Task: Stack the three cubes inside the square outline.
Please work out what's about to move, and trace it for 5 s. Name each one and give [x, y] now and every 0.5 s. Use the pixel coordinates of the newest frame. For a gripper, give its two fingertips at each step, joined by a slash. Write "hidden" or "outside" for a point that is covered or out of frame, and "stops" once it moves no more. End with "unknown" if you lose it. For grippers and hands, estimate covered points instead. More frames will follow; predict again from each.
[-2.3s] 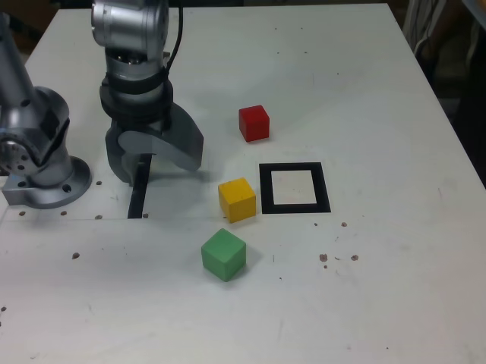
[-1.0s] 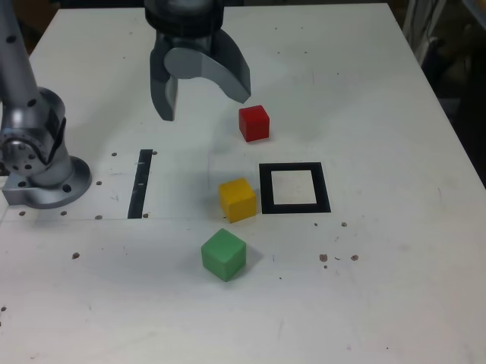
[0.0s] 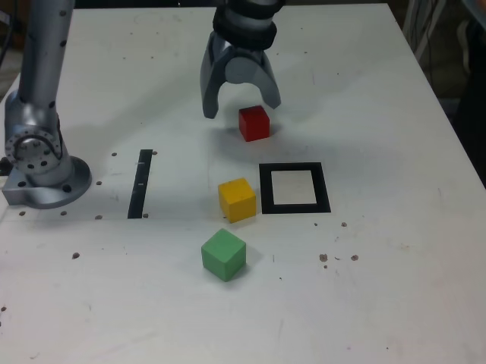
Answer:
red cube: [254, 124] [253, 123] [252, 123] [251, 123] [255, 118] [267, 129] [283, 162] [287, 179] [289, 183] stops
gripper: [265, 120]/[213, 110] [268, 116]/[222, 110] [270, 126]/[228, 122] [267, 131]/[236, 129] [258, 130]/[245, 129] [271, 122]/[257, 121] [287, 170]/[273, 169] [303, 188]/[278, 184] [334, 179]/[268, 169] [265, 136]/[193, 128] [261, 178]/[189, 174]

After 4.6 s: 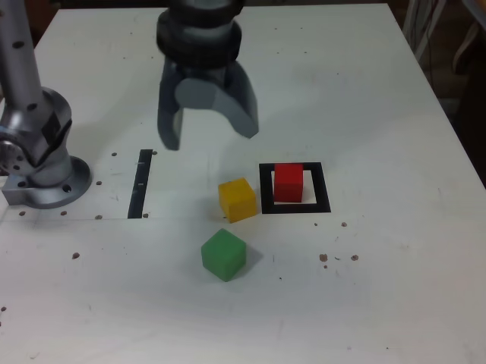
yellow cube: [237, 200] [237, 200] [237, 200] [235, 201] [229, 199] [224, 198] [218, 197] stops
gripper: [251, 145]/[179, 137] [261, 186]/[189, 182] [267, 214]/[199, 209] [254, 223]/[195, 217] [233, 211]/[206, 208] [225, 202]/[211, 201] [230, 166]/[205, 163] [259, 179]/[189, 164] [260, 203]/[191, 191] [253, 214]/[197, 205] [229, 209]/[199, 204]

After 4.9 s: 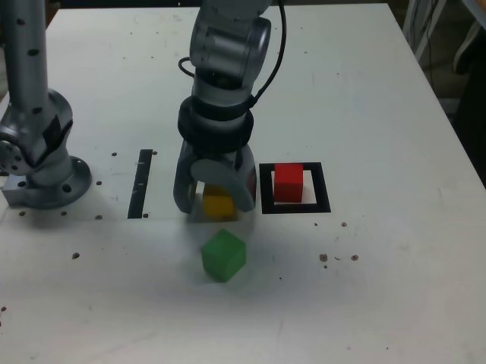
yellow cube: [218, 196] [215, 195] [219, 184] [257, 136] [272, 132] [279, 145] [286, 155] [288, 160] stops
gripper: [229, 209]/[198, 204] [220, 209]/[203, 206] [209, 193]/[197, 191] [254, 138]/[241, 136] [284, 147]/[272, 144] [288, 161]/[276, 159] [288, 168]/[273, 165] [303, 178]/[272, 172] [337, 183]/[272, 171] [324, 143]/[251, 135] [242, 181]/[164, 166]

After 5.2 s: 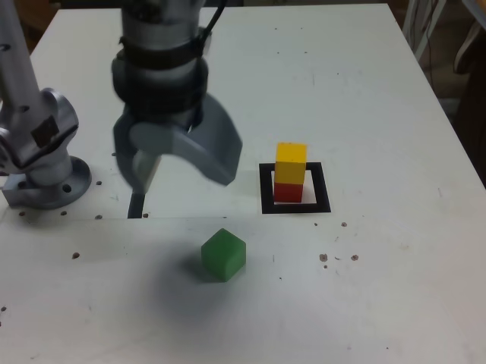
green cube: [224, 255] [224, 255] hidden hidden hidden hidden hidden hidden hidden [286, 133] [292, 136]
gripper: [230, 195]/[151, 179] [238, 271]/[159, 255] [246, 261]/[177, 235] [251, 301]/[193, 258] [232, 280]/[206, 259] [217, 264]/[207, 257] [189, 195]/[183, 191] [250, 120]/[243, 118] [266, 111]/[260, 110] [280, 139]/[274, 138] [291, 146]/[279, 144]

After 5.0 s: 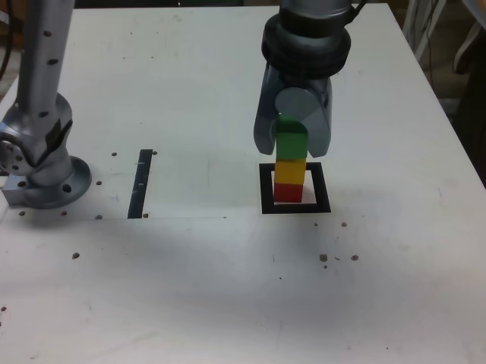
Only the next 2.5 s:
gripper: [291, 146]/[279, 144] [305, 154]/[274, 148] [338, 157]/[266, 143] [333, 83]/[250, 81] [232, 104]/[156, 92] [180, 164]/[112, 147]

